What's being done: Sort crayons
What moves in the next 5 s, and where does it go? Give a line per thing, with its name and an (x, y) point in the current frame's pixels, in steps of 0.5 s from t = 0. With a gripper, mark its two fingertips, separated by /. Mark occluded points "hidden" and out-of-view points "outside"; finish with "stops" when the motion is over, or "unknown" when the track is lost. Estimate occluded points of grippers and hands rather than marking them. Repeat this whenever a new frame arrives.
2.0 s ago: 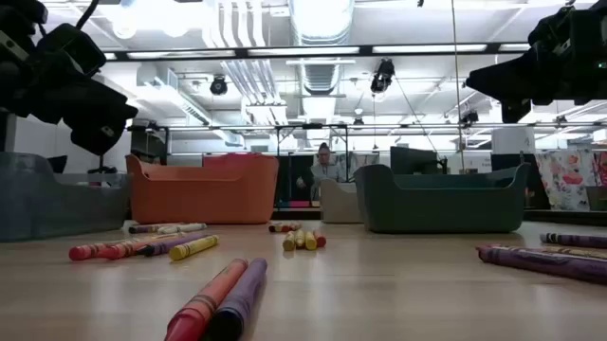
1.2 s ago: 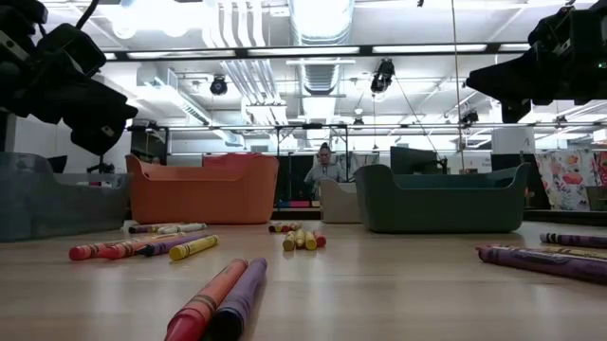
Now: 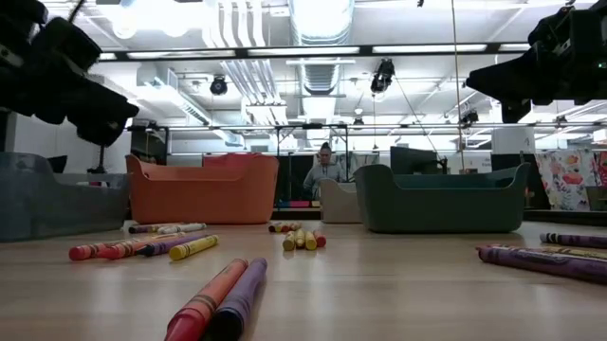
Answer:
robot's left gripper: (134, 109)/(125, 103) (155, 38)/(148, 30) outside outside (216, 33)/(217, 28) (217, 36)/(218, 32) (220, 58)/(222, 56) (227, 63)/(228, 60) (235, 43)/(237, 39) (236, 42)/(238, 37) (240, 30)/(243, 24)
robot's right gripper: (466, 94)/(463, 97) (466, 93)/(463, 97) (461, 85)/(460, 91) (450, 111)/(451, 116) (509, 122)/(514, 125) (517, 121)/(521, 124) (505, 117)/(509, 121) (439, 97)/(443, 102) (529, 72)/(531, 81) outside outside

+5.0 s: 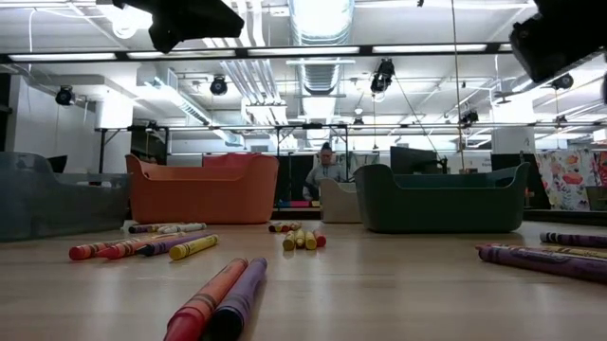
purple crayon: (580, 241) (580, 241) (580, 241) (580, 241) (585, 241) (592, 242) (592, 242) (515, 185) (438, 127) (366, 80) (311, 72)
robot's left gripper: (240, 30)/(243, 24) (240, 31)/(243, 25) (240, 31)/(242, 26) (240, 32)/(242, 26) (239, 33)/(242, 28) (239, 33)/(242, 28) (239, 33)/(242, 28) (239, 33)/(242, 28) (240, 31)/(242, 26) (245, 11)/(247, 5) (238, 31)/(243, 29)
robot's right gripper: outside outside (602, 189)/(600, 188) (573, 198)/(575, 195) (578, 235)/(580, 228) (575, 244)/(577, 239) (571, 254)/(572, 251) (563, 240)/(563, 240) (450, 132)/(450, 132) (320, 43)/(320, 43) (293, 52)/(293, 52)

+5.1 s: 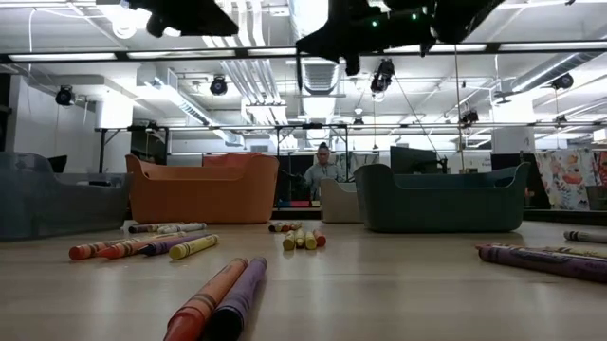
purple crayon: (300, 70) (315, 85) (370, 156) hidden hidden hidden hidden hidden hidden hidden hidden
robot's left gripper: (230, 31)/(234, 28) (192, 6)/outside (195, 10)/(196, 3) (200, 18)/(202, 10) (216, 53)/(219, 43) (214, 112)/(220, 104) (199, 161)/(203, 161) (195, 192)/(198, 192) (193, 206)/(202, 208) (190, 218)/(199, 220) (192, 217)/(202, 219)
robot's right gripper: (299, 44)/(299, 44) (315, 66)/(315, 66) (367, 154)/(367, 154) (367, 156)/(371, 156) (355, 125)/(361, 127) (348, 91)/(353, 96) (348, 107)/(352, 110) (351, 112)/(356, 115) stops

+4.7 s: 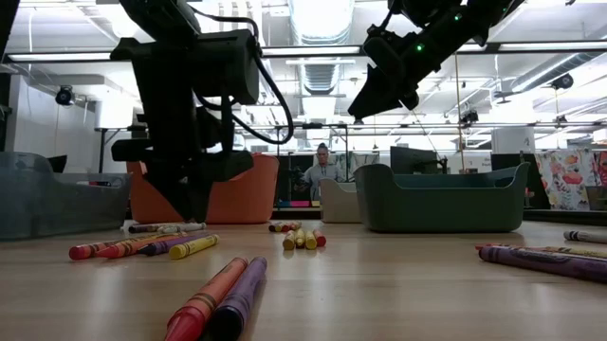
white crayon: (182, 228) (182, 228) (182, 228) (183, 228) (187, 224) (198, 202) (166, 145) (84, 129) (31, 182) (9, 228) (9, 228)
robot's left gripper: (191, 217)/(201, 220) (192, 218)/(201, 220) (192, 219)/(202, 221) (190, 226)/(200, 229) (196, 227)/(202, 229) (202, 227)/(202, 227) (184, 128)/(184, 128) (78, 136)/(78, 136) (43, 167)/(46, 169) (88, 145)/(93, 147) (205, 53)/(207, 52)
robot's right gripper: (351, 112)/(356, 115) (351, 112)/(356, 115) (351, 112)/(356, 115) (351, 112)/(356, 115) (351, 112)/(356, 115) (351, 112)/(356, 115) (359, 89)/(364, 94) (362, 76)/(366, 83) (369, 56)/(373, 67) outside/(416, 11) (542, 36)/(549, 65)

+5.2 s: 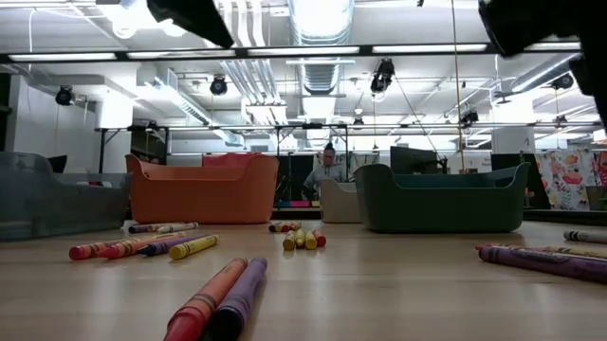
white crayon: (599, 238) (599, 238) (599, 238) (599, 238) (599, 238) (598, 238) (594, 239) (587, 240) (534, 189) (407, 109) (242, 58)
robot's left gripper: (234, 45)/(235, 43) (269, 7)/(268, 4) (267, 12)/(266, 10) (265, 8)/(264, 6) (265, 9)/(265, 7) (265, 9)/(265, 7) (266, 8)/(265, 6) (266, 5)/(266, 3) outside outside outside
robot's right gripper: outside outside (568, 189)/(579, 184) (568, 221)/(578, 212) (568, 236)/(577, 227) (563, 244)/(570, 238) (553, 246)/(560, 241) (545, 247)/(549, 244) (507, 216)/(508, 216) (349, 75)/(349, 75) (216, 8)/(217, 9)

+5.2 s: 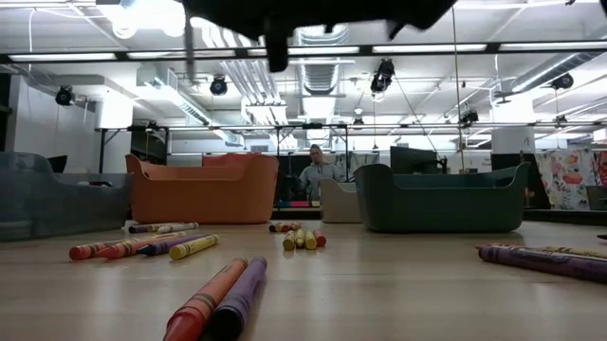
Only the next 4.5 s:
white crayon: (190, 51) (108, 73) (70, 87) (69, 123) (70, 145) hidden hidden hidden hidden hidden
robot's left gripper: outside outside outside outside outside outside outside outside (214, 155)/(217, 155) (193, 203)/(196, 204)
robot's right gripper: (190, 11)/(190, 12) (113, 35)/(113, 36) (85, 37)/(86, 37) (84, 77)/(84, 77) (81, 104)/(84, 105) (96, 97)/(105, 101) (276, 73)/(276, 77) (394, 38)/(393, 42) (415, 44)/(415, 48) (410, 61)/(410, 65)

